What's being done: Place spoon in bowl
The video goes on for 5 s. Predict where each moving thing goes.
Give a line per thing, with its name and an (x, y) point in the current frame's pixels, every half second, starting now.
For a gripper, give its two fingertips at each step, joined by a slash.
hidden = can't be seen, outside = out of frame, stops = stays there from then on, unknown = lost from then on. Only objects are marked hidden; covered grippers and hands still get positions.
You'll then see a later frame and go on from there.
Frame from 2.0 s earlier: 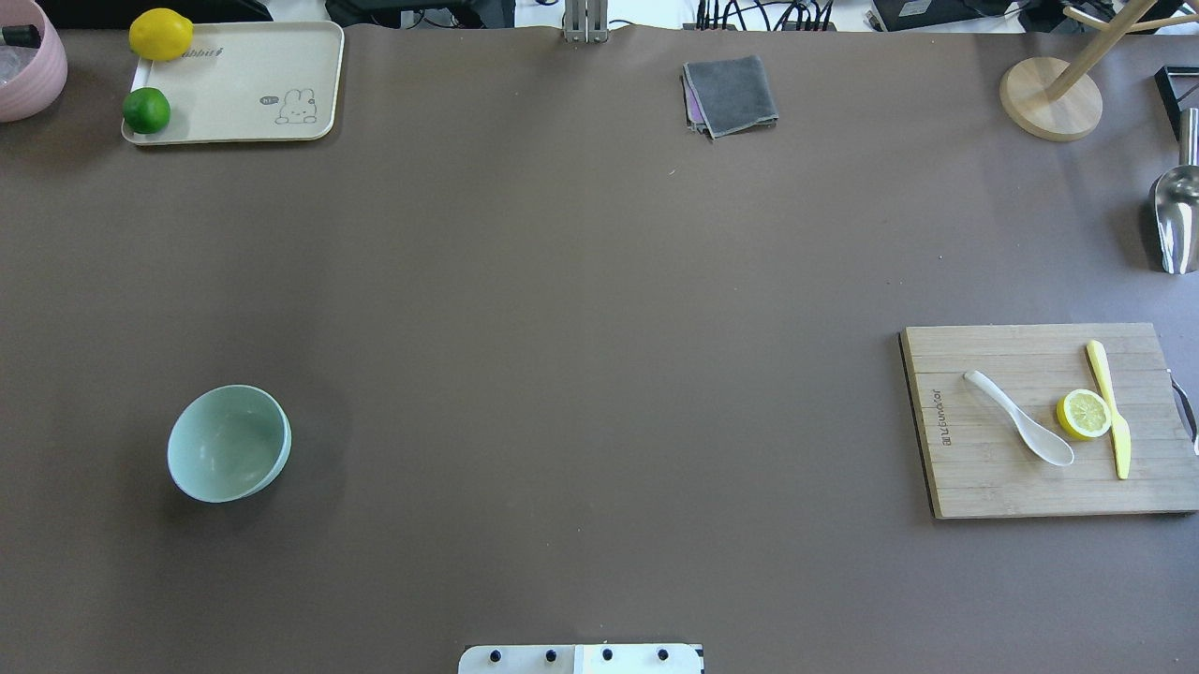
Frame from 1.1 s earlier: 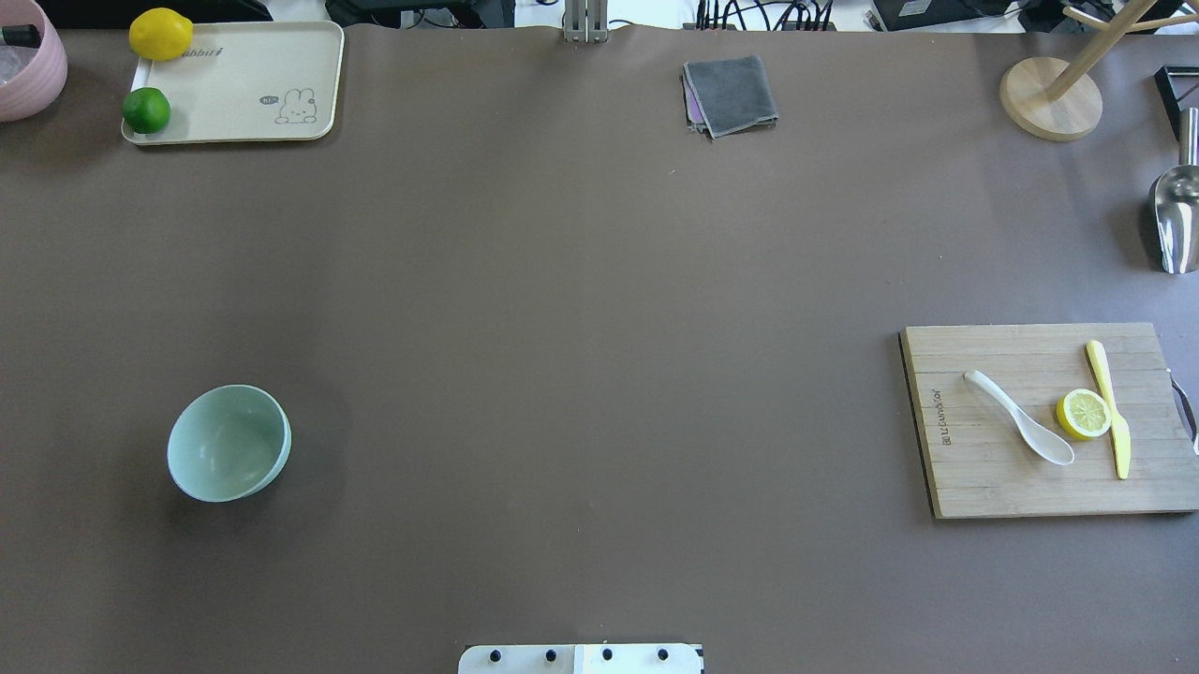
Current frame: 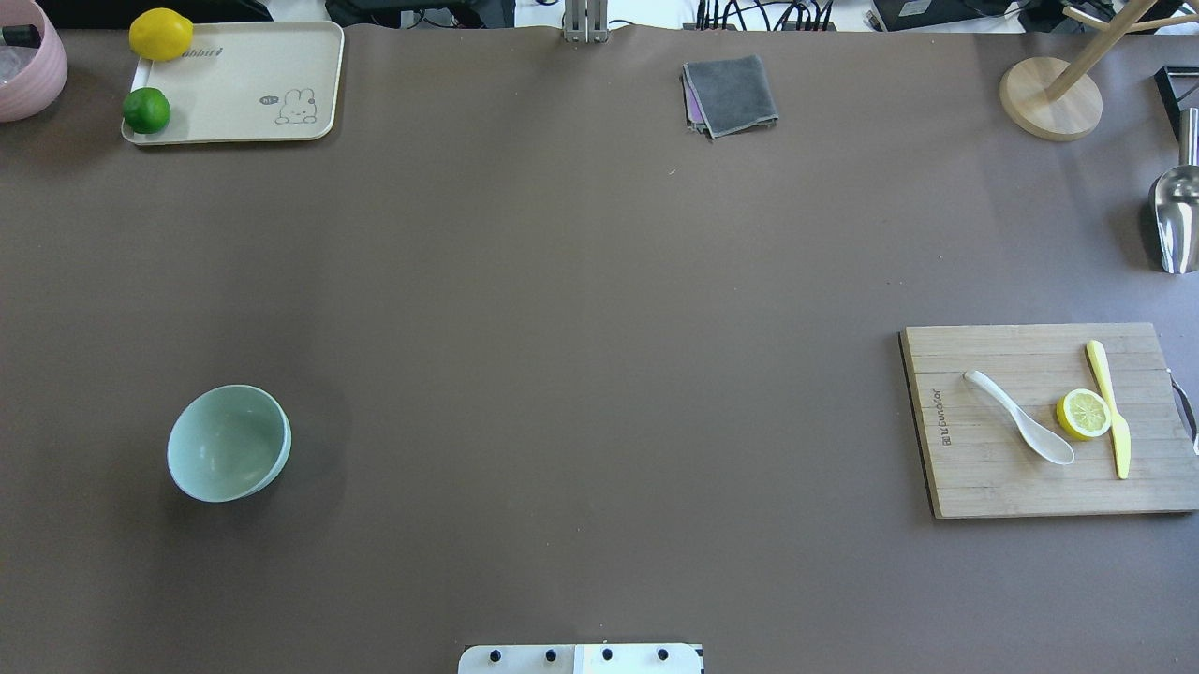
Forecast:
robot's left gripper: outside outside outside outside outside outside/(21, 262) (98, 351)/(148, 360) (142, 406)/(190, 419) (165, 435)/(213, 448) (173, 441)/(217, 453) (211, 444)/(215, 444)
robot's right gripper: outside outside outside outside outside outside outside outside outside outside (1181, 246)/outside

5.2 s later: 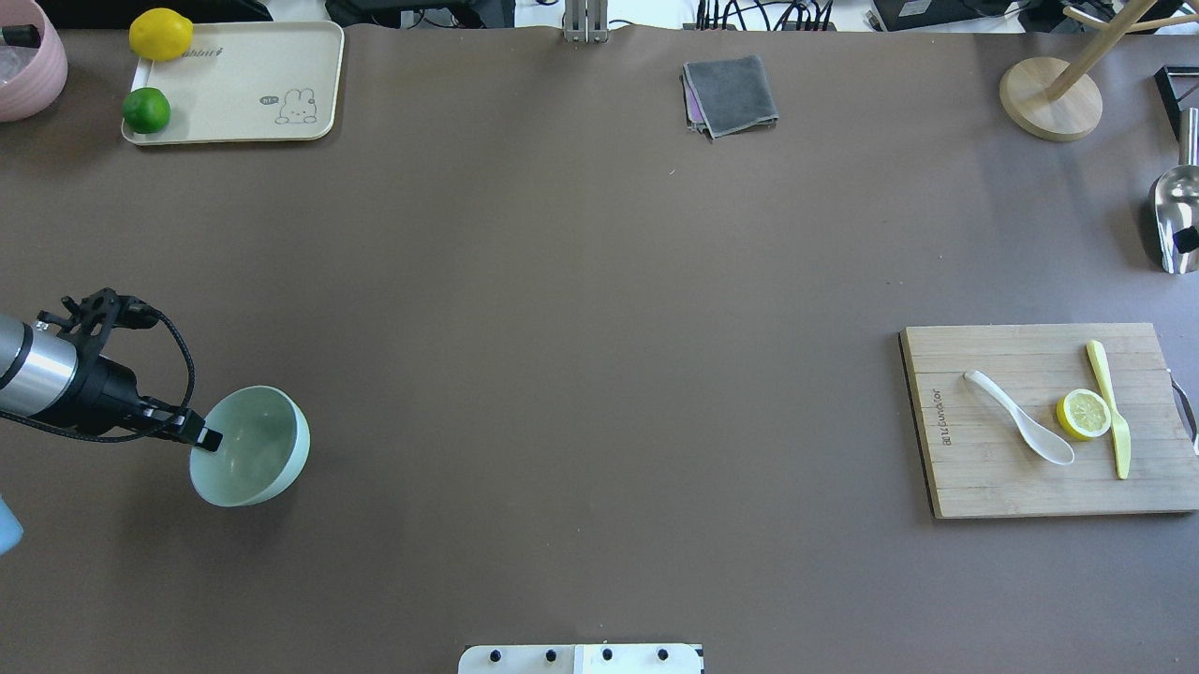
light green bowl: (249, 446) (404, 357) (530, 292) (565, 279) (565, 283) stops
robot's left gripper: (230, 435)/(232, 435) (362, 357)/(365, 357) (483, 312)/(486, 311) (521, 287)/(524, 286) (515, 297)/(518, 296) (518, 307)/(522, 306) (488, 297)/(540, 289) (432, 237)/(502, 242) (374, 213)/(441, 226) (360, 205)/(426, 219) (359, 207)/(424, 220)
robot's right gripper: (1173, 249)/outside (1127, 263)/(1192, 261) (1101, 274)/(1168, 272) (1089, 277)/(1156, 273) (1085, 274)/(1152, 270) (1080, 274)/(1145, 269) (1067, 279)/(1132, 272) (1035, 313)/(1093, 295) (995, 354)/(1048, 328) (981, 380)/(1027, 349) (981, 394)/(1027, 364)

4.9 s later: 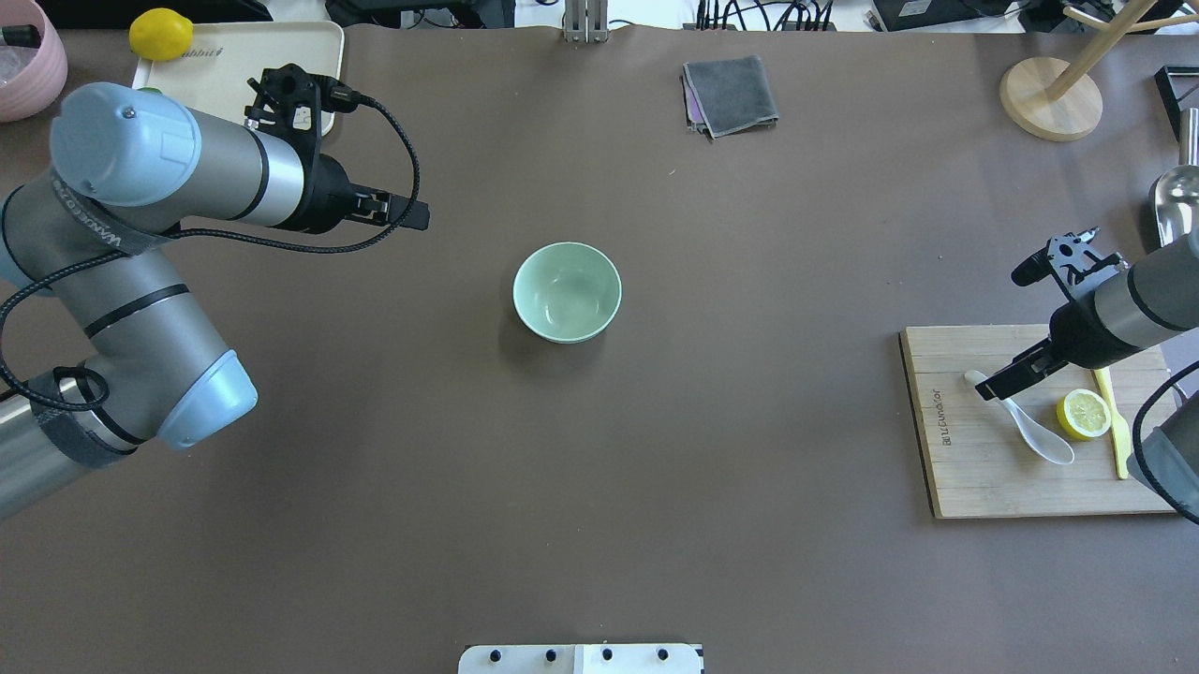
white ceramic spoon: (1025, 423) (1025, 423) (1025, 423) (1025, 423) (1019, 420) (988, 384) (918, 329) (788, 279) (659, 228) (608, 232) (575, 248)
robot's left gripper: (358, 206)/(424, 219) (359, 210)/(425, 224) (359, 212)/(424, 226) (359, 214)/(424, 228) (359, 214)/(424, 228) (357, 212)/(423, 226) (303, 184)/(369, 204) (195, 166)/(263, 194) (135, 156)/(206, 186) stops
robot's right gripper: (982, 392)/(1026, 361) (977, 406)/(1026, 376) (979, 418)/(1029, 388) (985, 415)/(1019, 395) (993, 406)/(1002, 400) (986, 376)/(995, 370) (881, 296)/(893, 292) (735, 216)/(749, 217) (643, 186)/(656, 189) (590, 209)/(603, 212) (573, 214)/(586, 215)

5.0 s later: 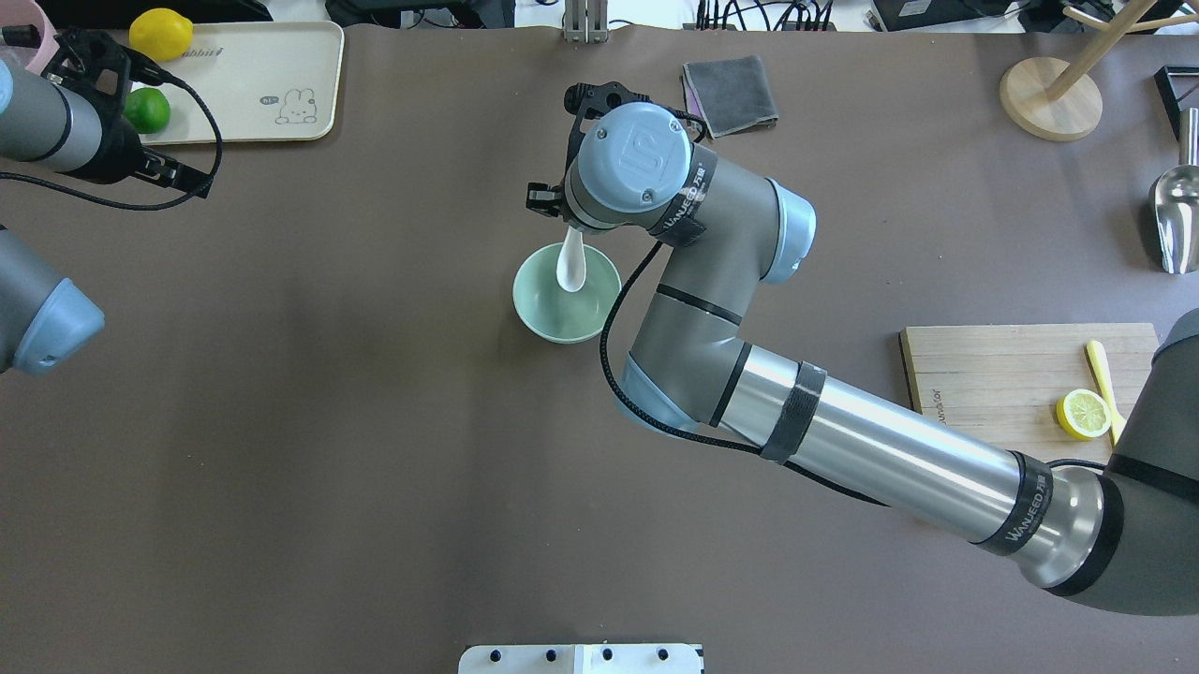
white ceramic spoon: (571, 249) (559, 266) (559, 275) stops
robot's left gripper: (132, 158)/(202, 186) (131, 159)/(201, 186) (131, 161)/(201, 188) (136, 157)/(206, 184) (80, 121)/(154, 143) outside outside outside outside outside outside
robot's right gripper: (572, 215)/(585, 217) (559, 232)/(571, 233) (552, 247)/(565, 248) (541, 209)/(602, 218) (674, 143)/(746, 147) (952, 142)/(1023, 141) (1196, 206)/outside outside outside outside outside

